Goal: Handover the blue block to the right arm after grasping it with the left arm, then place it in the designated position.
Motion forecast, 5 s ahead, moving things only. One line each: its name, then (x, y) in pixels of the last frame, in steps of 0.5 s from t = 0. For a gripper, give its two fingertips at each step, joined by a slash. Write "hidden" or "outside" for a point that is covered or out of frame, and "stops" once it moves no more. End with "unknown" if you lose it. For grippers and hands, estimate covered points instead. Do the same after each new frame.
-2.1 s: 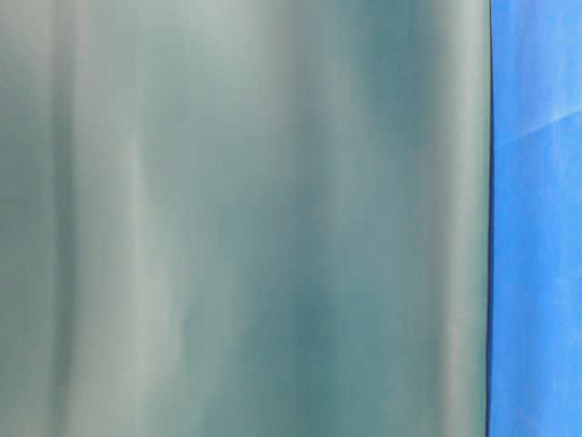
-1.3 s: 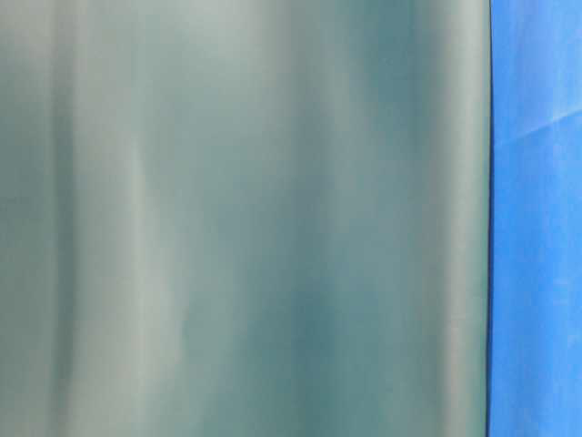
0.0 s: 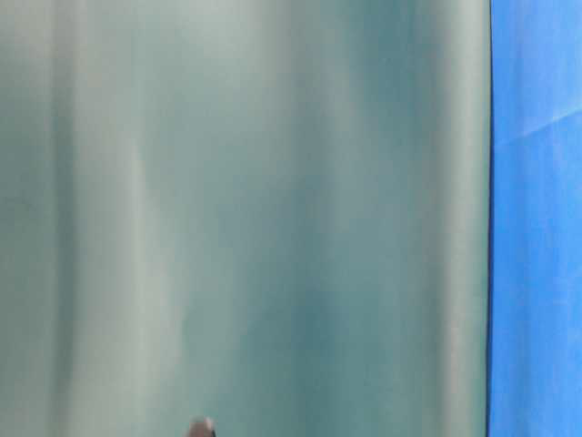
left gripper: (198, 422)/(209, 422) (201, 311)/(216, 317) (204, 200)/(223, 212) (229, 139)/(246, 154) (285, 151)/(295, 165) (331, 161)/(334, 173) (330, 158)/(332, 172) (340, 156)/(340, 172) (352, 155)/(351, 172) outside outside

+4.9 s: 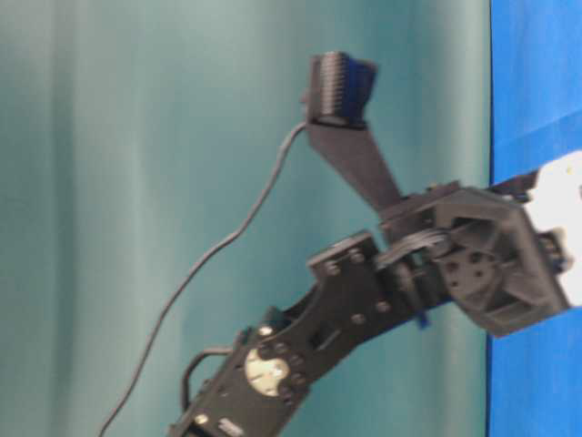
blue block: hidden hidden hidden hidden (437, 178) (316, 189) (313, 189) (311, 189) (306, 187) (246, 212) (151, 243)
left gripper: outside outside outside outside (478, 172)/(465, 185) (349, 181)/(345, 194) (347, 182)/(343, 194) (345, 182)/(341, 195) (340, 179)/(336, 191) (273, 195)/(280, 208) (158, 219)/(187, 224)

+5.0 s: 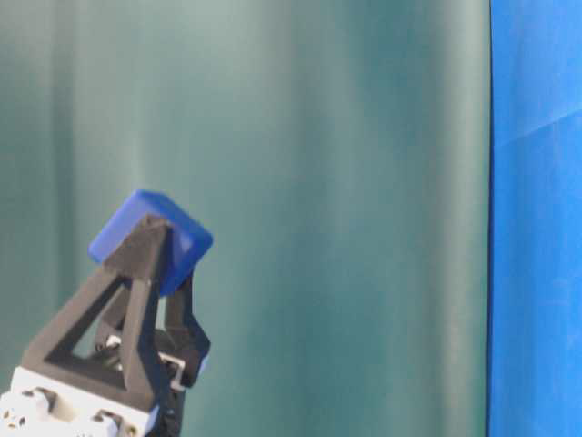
right gripper: outside outside outside outside outside outside outside outside outside (85, 89)/(200, 62) (100, 241)/(214, 210)

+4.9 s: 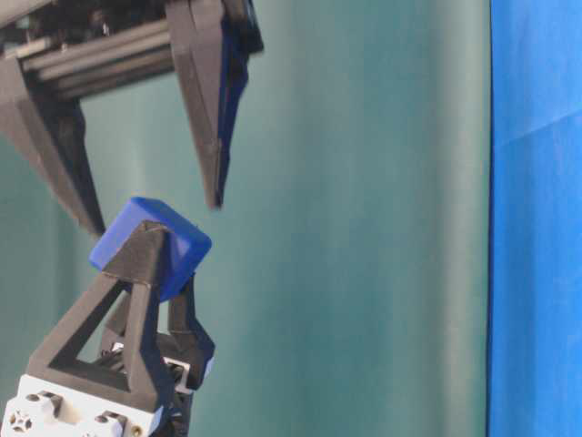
blue block: (150, 249) (150, 249) (151, 249) (153, 251) (151, 230) (144, 141) (140, 67) (140, 59) (143, 45) (161, 35) (166, 25)
left gripper: (156, 224)/(186, 228) (158, 224)/(187, 228) (159, 224)/(188, 228) (143, 224)/(182, 226) (134, 227)/(177, 226) stops
right gripper: (100, 238)/(215, 207) (100, 256)/(213, 228) (100, 275)/(211, 250) (102, 278)/(212, 255) (104, 260)/(211, 233) (103, 174)/(199, 146) (102, 104)/(193, 70) (103, 97)/(192, 62) (111, 85)/(171, 42) (134, 60)/(165, 34) (144, 43)/(157, 27)

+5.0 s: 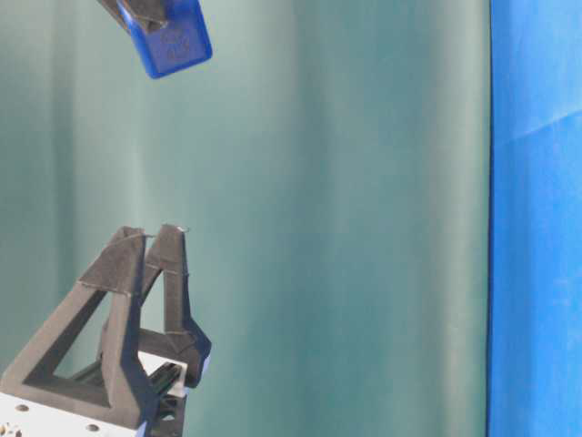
blue block: (166, 25) (166, 25) (166, 25) (167, 25) (177, 22) (228, 0) (244, 0) (253, 0) (265, 0) (343, 29) (473, 98)
right gripper: (144, 43)/(157, 27) (144, 43)/(157, 27) (144, 43)/(157, 27) (144, 43)/(159, 27) (154, 39)/(170, 23) (207, 9)/(224, 0) outside outside outside (327, 54)/(357, 31) (461, 137)/(491, 105)

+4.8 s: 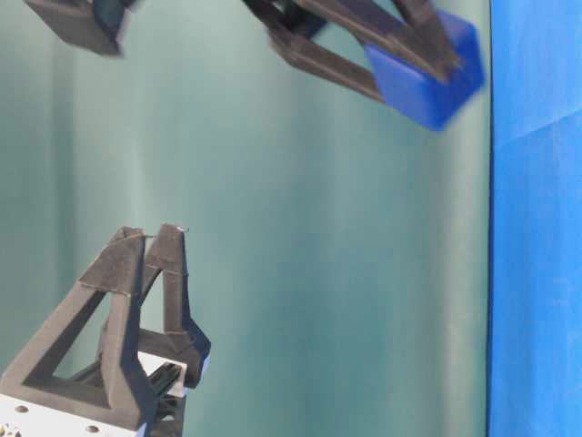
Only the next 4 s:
blue block: (425, 68) (539, 139) hidden hidden hidden hidden hidden hidden hidden
left gripper: (133, 229)/(174, 227) (126, 232)/(168, 229) (125, 234)/(166, 230) (125, 234)/(167, 230) (123, 235)/(166, 231) (122, 235)/(164, 231) (122, 235)/(164, 231) (120, 236)/(162, 232) (116, 238)/(159, 233)
right gripper: (407, 106)/(451, 73) (534, 179)/(546, 149) outside outside outside outside (433, 169)/(459, 153) (360, 121)/(373, 97) (241, 43)/(232, 5)

